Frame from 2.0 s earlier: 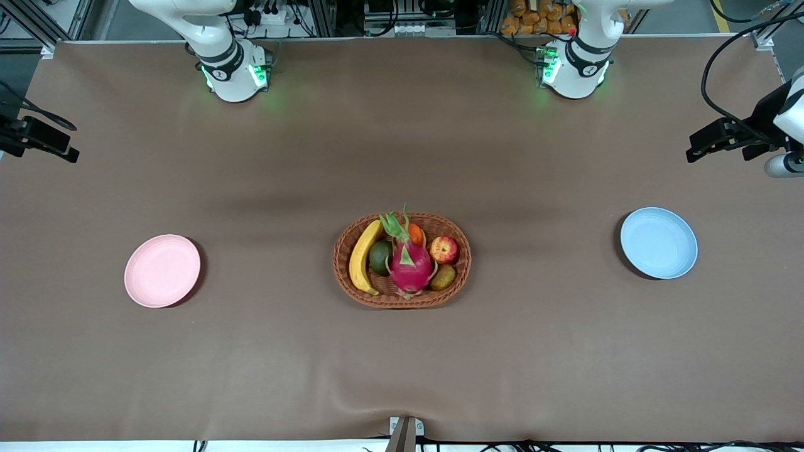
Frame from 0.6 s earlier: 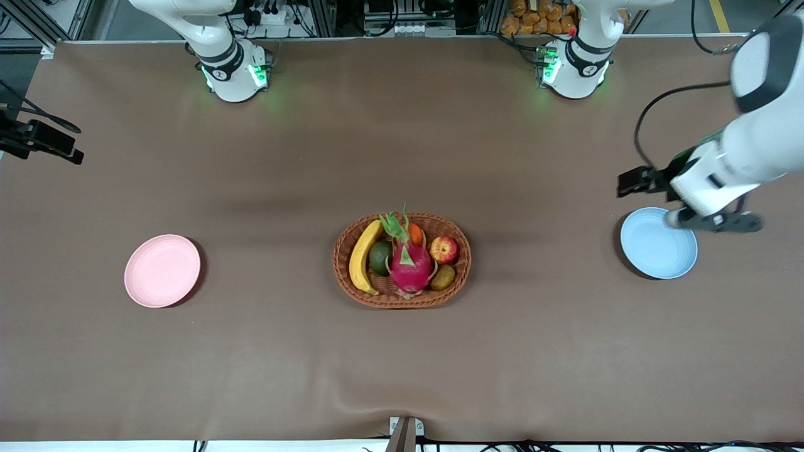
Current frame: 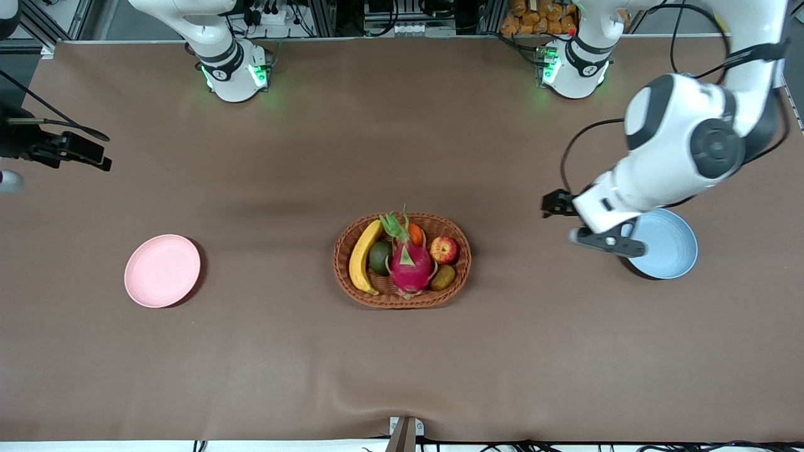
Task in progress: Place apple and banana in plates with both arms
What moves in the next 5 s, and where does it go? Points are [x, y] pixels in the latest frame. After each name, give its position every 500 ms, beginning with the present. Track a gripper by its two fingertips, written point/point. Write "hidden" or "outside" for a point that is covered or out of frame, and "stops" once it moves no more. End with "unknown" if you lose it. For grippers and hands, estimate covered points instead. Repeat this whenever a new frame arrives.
red apple: [443, 250] [443, 250] [443, 250] [443, 250] [443, 250] [443, 250] [443, 250] [449, 249] [468, 247] [505, 244] [594, 237]
robot's left gripper: [544, 214]/[584, 224] [482, 223]/[517, 237] [445, 236]/[476, 252] [434, 235]/[461, 256] [433, 238]/[459, 260] [431, 239]/[457, 260] [429, 240]/[450, 258] [431, 242]/[448, 258] [436, 232]/[455, 248] [495, 238]/[518, 250] [584, 236]/[606, 247]
robot's right gripper: [62, 164]/[109, 167] [98, 184]/[142, 184] [150, 216]/[190, 215] [197, 238]/[232, 239] [215, 241]/[248, 243] [216, 241]/[249, 244] [216, 240]/[249, 244] [217, 239]/[250, 243] [223, 237]/[256, 243] [256, 232]/[287, 244] [320, 235]/[353, 244]

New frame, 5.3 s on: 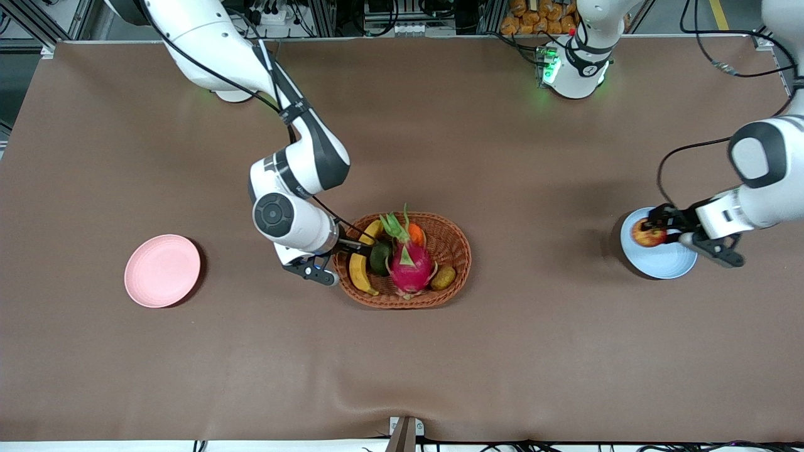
red apple: [648, 232] [672, 235] [663, 237] stops
robot's left gripper: [644, 229]/[665, 240] [666, 231]/[688, 242] [658, 233]/[679, 244] [655, 233]/[677, 244] [661, 231]/[690, 246] [670, 237]/[701, 252] [665, 235]/[698, 249] [657, 229]/[693, 243] [662, 213]/[704, 226] [678, 191]/[725, 200] [706, 132]/[757, 140]
robot's right gripper: [333, 240]/[364, 251] [355, 233]/[384, 242] [356, 233]/[381, 241] [355, 231]/[379, 239] [356, 232]/[378, 239] [358, 230]/[378, 237] [357, 229]/[378, 235] [357, 225]/[378, 230] [358, 225]/[380, 230] [358, 226]/[380, 231] [353, 233]/[376, 236]

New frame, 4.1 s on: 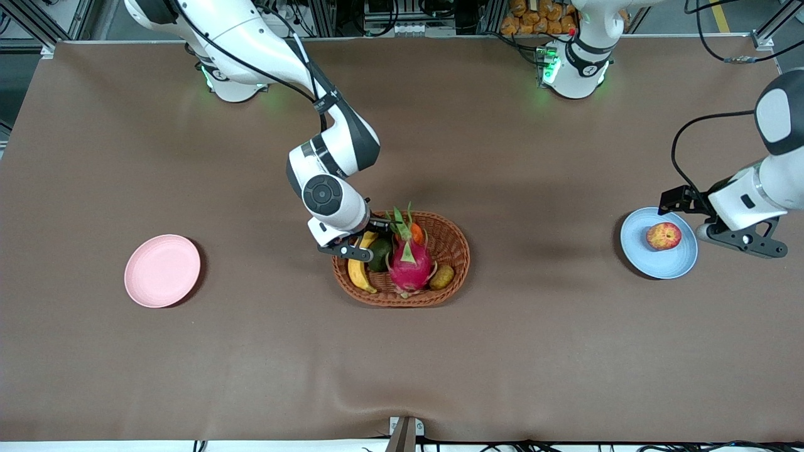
yellow banana: [359, 257] [359, 257] [359, 257] [360, 257] [363, 260] [341, 264] [282, 268] [206, 275] [165, 277] [149, 273] [149, 271]
robot's left gripper: [662, 212]/[704, 224] [681, 184]/[728, 193] [707, 129]/[759, 137] [711, 144]/[763, 149] [708, 149]/[762, 151] [699, 152]/[752, 150] stops
robot's right gripper: [358, 226]/[380, 230] [358, 227]/[380, 231] [353, 234]/[375, 237] [351, 237]/[374, 240] [357, 240]/[372, 242] [325, 243]/[340, 244] [268, 249]/[284, 251] [186, 256]/[201, 258] [138, 259]/[154, 260] [128, 262]/[143, 262] [116, 259]/[151, 257]

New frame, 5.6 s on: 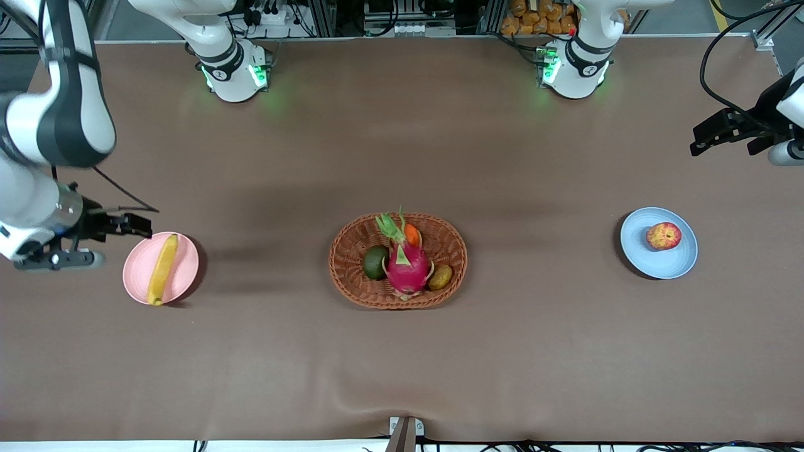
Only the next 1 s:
robot's right gripper: [105, 236]/[148, 233] [64, 192]/[112, 192] [27, 170]/[73, 172]

